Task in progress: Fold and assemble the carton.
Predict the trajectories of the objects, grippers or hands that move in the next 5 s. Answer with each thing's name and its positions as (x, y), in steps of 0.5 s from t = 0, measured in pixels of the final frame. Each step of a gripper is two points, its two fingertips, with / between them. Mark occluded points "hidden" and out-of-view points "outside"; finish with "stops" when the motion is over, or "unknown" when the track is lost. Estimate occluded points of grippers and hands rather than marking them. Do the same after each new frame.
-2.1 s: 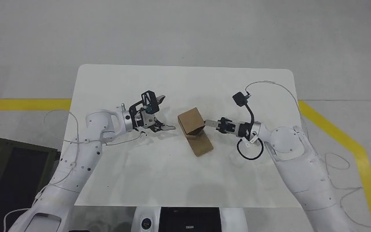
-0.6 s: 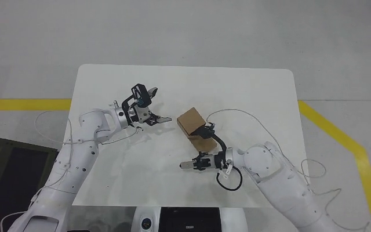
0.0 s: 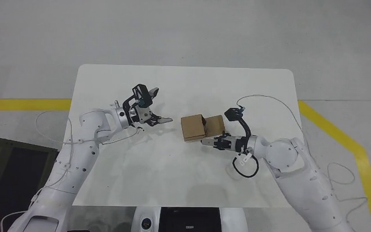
brown cardboard carton: (201, 127) (201, 127) (201, 127) (201, 127) (199, 126) (194, 127) (188, 127) (184, 127) (181, 126) stops
robot's left gripper: (158, 89)/(172, 122) (169, 101)/(179, 136) (180, 111)/(186, 147) (184, 109)/(190, 145) (180, 106)/(186, 140) (179, 108)/(184, 143) (178, 108)/(183, 142) (177, 108)/(182, 143) (175, 108)/(180, 142) stops
robot's right gripper: (201, 142)/(219, 137) (211, 128)/(227, 124) (212, 126)/(226, 125) (212, 123)/(222, 124) (209, 124)/(217, 126) (204, 125)/(211, 127) (197, 127)/(202, 130) (192, 127)/(194, 129) (188, 127)/(190, 130) stops

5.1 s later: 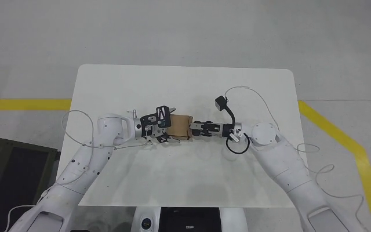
robot's left gripper: (174, 109)/(179, 143) (174, 109)/(179, 144) (174, 109)/(179, 144) (175, 110)/(180, 144) (174, 110)/(179, 144) (174, 110)/(179, 144) (175, 110)/(180, 145) (169, 110)/(173, 145) (147, 82)/(162, 116) (128, 57)/(149, 87) (116, 44)/(138, 75)
robot's right gripper: (189, 125)/(191, 128) (191, 124)/(193, 126) (190, 126)/(192, 127) (186, 125)/(189, 126) (192, 124)/(195, 125) (191, 132)/(191, 132) (187, 131)/(187, 131) (194, 126)/(194, 126) (212, 116)/(214, 102) (236, 95)/(254, 75) (250, 80)/(277, 62)

